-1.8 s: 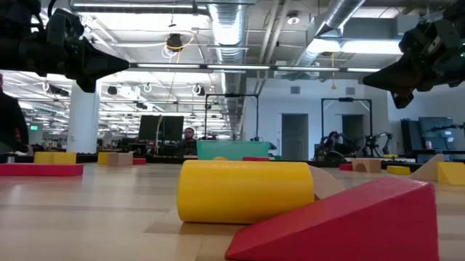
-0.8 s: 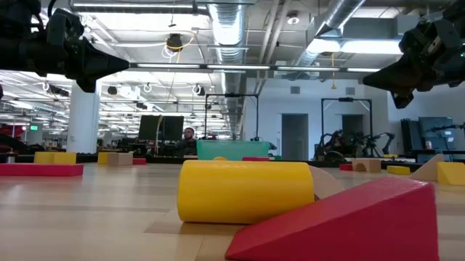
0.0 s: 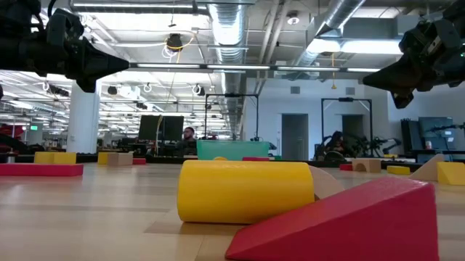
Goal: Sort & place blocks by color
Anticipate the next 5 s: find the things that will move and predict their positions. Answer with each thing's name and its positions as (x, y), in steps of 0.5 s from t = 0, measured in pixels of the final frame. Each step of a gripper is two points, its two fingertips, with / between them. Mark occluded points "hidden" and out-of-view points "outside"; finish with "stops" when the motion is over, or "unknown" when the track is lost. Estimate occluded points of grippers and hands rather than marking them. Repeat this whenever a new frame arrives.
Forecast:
plain wooden triangular block: (431, 170) (431, 170) (431, 170) (431, 170) (431, 170) (431, 170) (431, 170) (431, 170) (391, 148) (323, 113) hidden
robot's left gripper: (129, 68)/(129, 68) (129, 68)/(129, 68) (129, 67)/(129, 67) (130, 64)/(130, 64) (141, 10)/(141, 10) (174, 53)/(174, 53) (183, 69)/(186, 60) (181, 71)/(187, 58) (181, 71)/(187, 58) (177, 76)/(184, 60) (154, 95)/(166, 78)
robot's right gripper: (363, 83)/(362, 85) (363, 83)/(362, 85) (363, 83)/(362, 85) (361, 72)/(360, 74) (359, 37)/(359, 39) (385, 88)/(386, 89) (414, 130)/(428, 134) (421, 168)/(440, 167) (434, 181)/(444, 179) (305, 115)/(311, 119) (227, 115)/(233, 119)

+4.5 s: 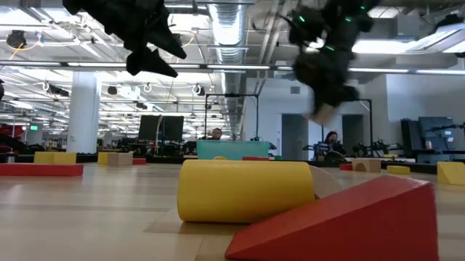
yellow rectangular block: (55, 160) (55, 160) (55, 160) (55, 160) (55, 160) (55, 160) (55, 156) (28, 79) hidden hidden hidden
robot's left gripper: (177, 76)/(184, 60) (154, 95)/(166, 78) (144, 100)/(155, 84) (95, 111)/(95, 93) (99, 115)/(72, 114) (86, 136)/(51, 136) (64, 171)/(41, 173) (65, 119)/(59, 117) outside outside outside
robot's right gripper: (305, 115)/(311, 119) (227, 115)/(233, 119) (227, 124)/(243, 131) (258, 88)/(270, 98) (292, 85)/(304, 98) (300, 88)/(314, 100) (297, 88)/(311, 99) (296, 90)/(308, 100) (277, 81)/(287, 93) (270, 83)/(281, 93) (279, 88)/(289, 98)

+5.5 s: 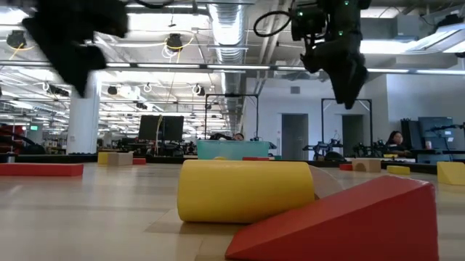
plain wooden arch block: (366, 165) (367, 165) (369, 165) (348, 146) (304, 119) (246, 115) hidden hidden hidden hidden hidden
plain wooden rectangular block: (120, 159) (120, 159) (120, 159) (120, 159) (120, 159) (120, 159) (120, 159) (120, 159) (120, 159) (134, 152) (171, 132)
robot's left gripper: (87, 99)/(72, 87) (156, 96)/(158, 88) (159, 95)/(161, 88) (156, 97)/(159, 90) (111, 109)/(115, 109) (95, 111)/(106, 113) (98, 110)/(111, 112) (114, 110)/(132, 111) (112, 135)/(131, 138) (108, 161)/(127, 164) (130, 160)/(136, 159)
robot's right gripper: (340, 104)/(350, 108) (357, 152)/(375, 149) (359, 160)/(379, 158) (365, 168)/(375, 166) (286, 103)/(292, 107) (237, 122)/(243, 126) (233, 115)/(253, 127) (262, 71)/(278, 86) (283, 50)/(299, 64) (285, 51)/(300, 64) (289, 53)/(304, 65)

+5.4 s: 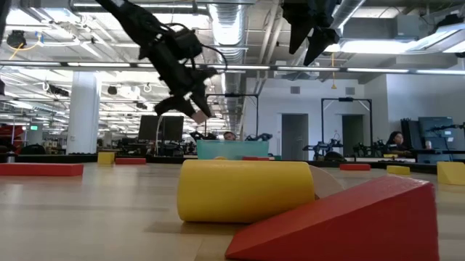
plain wooden rectangular block: (200, 117) (224, 130) hidden hidden hidden hidden hidden hidden hidden hidden hidden
long flat red block: (41, 170) (41, 170) (41, 170) (41, 170) (69, 148) (97, 126) (113, 113) hidden hidden hidden (400, 3)
robot's left gripper: (201, 121)/(207, 118) (212, 124)/(228, 116) (149, 112)/(153, 103) (97, 121)/(68, 113) (65, 169)/(31, 175) (54, 176)/(44, 177) (172, 51)/(169, 36) outside outside outside (225, 66)/(226, 42)
robot's right gripper: (291, 54)/(306, 65) (291, 51)/(306, 63) (296, 55)/(311, 66) (294, 54)/(308, 65) (315, 56)/(327, 65) (353, 16)/(368, 28) outside/(323, 11) outside outside outside outside

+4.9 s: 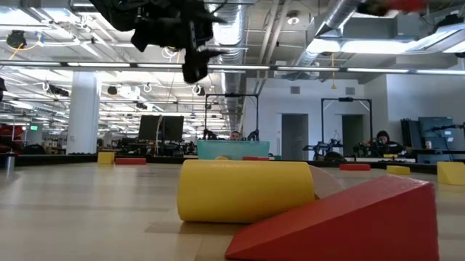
short red block: (256, 163) (256, 163) (256, 163) (256, 163) (256, 163) (256, 163) (256, 163) (256, 163) (256, 163) (284, 138) (355, 56)
robot's left gripper: (228, 51)/(226, 24) (221, 82)/(224, 63) (223, 82)/(226, 63) (224, 83)/(228, 65) (224, 86)/(231, 69) (223, 86)/(232, 67) (195, 109)/(206, 96) (165, 130)/(174, 124) (162, 131)/(171, 128) (162, 130)/(169, 128) (174, 127)/(179, 125)
robot's right gripper: outside outside outside outside (396, 46)/(405, 83) (329, 109)/(342, 118) (289, 103)/(283, 111) (267, 143)/(253, 140) (265, 171)/(255, 167) (286, 143)/(284, 143) (357, 57)/(356, 60)

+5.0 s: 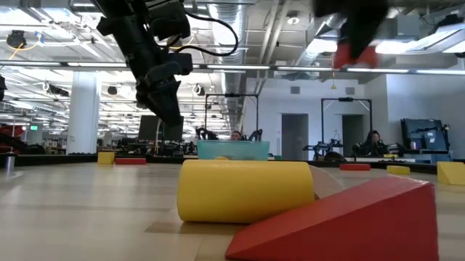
yellow half-round block: (220, 165) (220, 165) (220, 165) (220, 165) (220, 165) (220, 161) (218, 144) (217, 128) (216, 117) hidden hidden
robot's left gripper: (174, 127)/(179, 125) (206, 108)/(209, 103) (219, 95)/(223, 84) (210, 100)/(222, 82) (191, 106)/(213, 87) (203, 112)/(230, 103) (213, 158)/(241, 155) (208, 177)/(225, 177) (203, 70)/(210, 64) outside outside
robot's right gripper: (357, 57)/(356, 60) outside outside outside outside outside outside outside outside outside/(414, 39) (360, 4)/(359, 42)

